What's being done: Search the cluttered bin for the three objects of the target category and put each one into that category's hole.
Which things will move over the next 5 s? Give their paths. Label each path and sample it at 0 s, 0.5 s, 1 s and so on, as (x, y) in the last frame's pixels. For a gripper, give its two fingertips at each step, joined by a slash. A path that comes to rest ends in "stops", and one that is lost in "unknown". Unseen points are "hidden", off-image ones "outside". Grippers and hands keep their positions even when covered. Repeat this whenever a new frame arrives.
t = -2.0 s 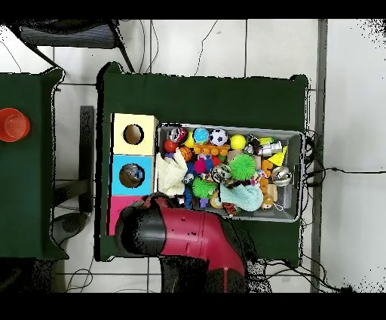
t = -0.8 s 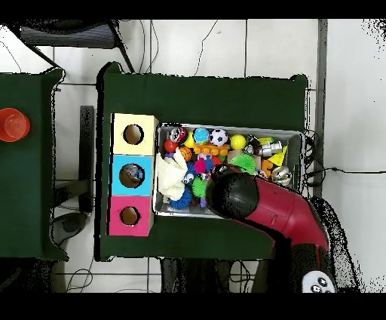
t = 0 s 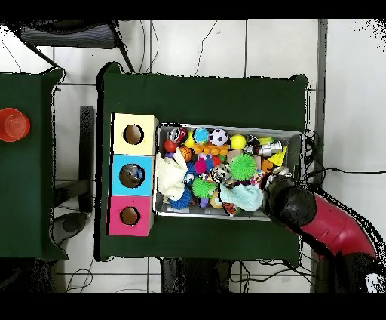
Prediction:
gripper: (271, 177)/(283, 182) (267, 181)/(279, 185) (257, 184)/(268, 187) (253, 186)/(265, 189) (255, 188)/(267, 190) (263, 187)/(275, 189) (267, 188)/(279, 191) (268, 192)/(279, 195) (262, 194)/(273, 198) (255, 196)/(265, 200) (255, 198)/(266, 202)

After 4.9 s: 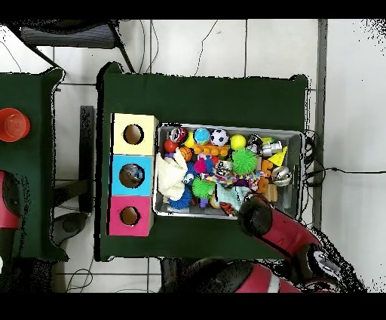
gripper: (256, 197)/(266, 201) (259, 200)/(269, 204) (266, 203)/(276, 208) (273, 208)/(283, 214) (271, 205)/(279, 214) (265, 202)/(271, 211) (255, 196)/(262, 205) (253, 194)/(260, 203) (255, 196)/(263, 204) (260, 200)/(268, 208) (270, 205)/(278, 214)

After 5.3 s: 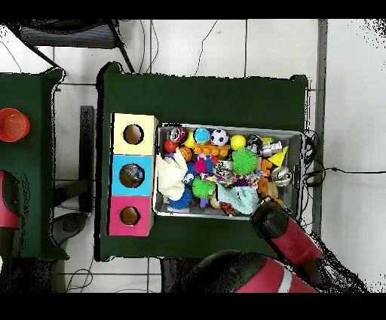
small tan plush toy: (273, 201) (277, 197) (278, 191) (267, 188) (265, 187) (265, 183) (252, 183) (224, 188) (188, 195) (181, 201) (173, 209)
gripper: (271, 203)/(278, 211) (273, 198)/(280, 206) (277, 196)/(280, 199) (267, 194)/(268, 195) (264, 193)/(265, 194) (264, 184)/(265, 185) (250, 186)/(251, 186) (223, 192)/(224, 193) (186, 199)/(187, 200) (179, 205)/(180, 206) (173, 211)/(174, 212)

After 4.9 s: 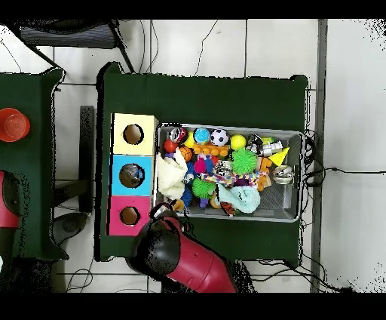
small tan plush toy: (178, 206) (154, 219) (142, 231) (142, 230) (140, 230) (136, 231) (133, 220) (135, 202) (137, 193) (142, 192) (140, 197)
gripper: (175, 210)/(176, 211) (152, 223)/(153, 224) (141, 236)/(142, 236) (141, 235)/(142, 235) (140, 235)/(141, 236) (135, 235)/(136, 236) (132, 225)/(133, 226) (135, 204)/(136, 205) (135, 197)/(136, 198) (141, 196)/(142, 197) (138, 200)/(139, 201)

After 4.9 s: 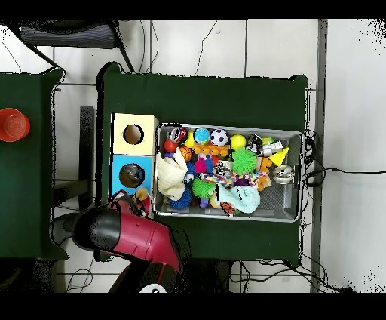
small tan plush toy: (141, 195) (136, 206) hidden hidden hidden hidden hidden hidden hidden hidden hidden
gripper: (139, 199)/(140, 200) (132, 213)/(133, 213) (132, 217)/(133, 218) (132, 210)/(133, 211) (130, 209)/(130, 210) (123, 214)/(124, 215) (124, 217)/(125, 218) (125, 219)/(126, 219) (124, 222)/(125, 223) (118, 218)/(129, 226) (118, 219)/(128, 226)

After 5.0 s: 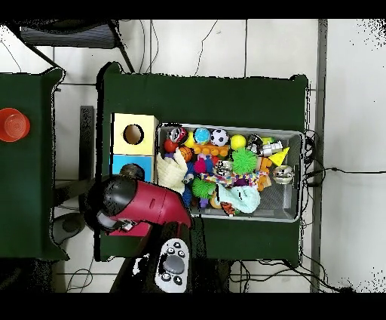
gripper: (118, 219)/(128, 226) (125, 217)/(136, 224) (158, 199)/(169, 205) (192, 194)/(202, 201) (217, 203)/(228, 210) (228, 219)/(238, 225) (228, 221)/(238, 227) (229, 220)/(239, 226) (227, 213)/(237, 219) (222, 196)/(232, 202) (217, 198)/(223, 201)

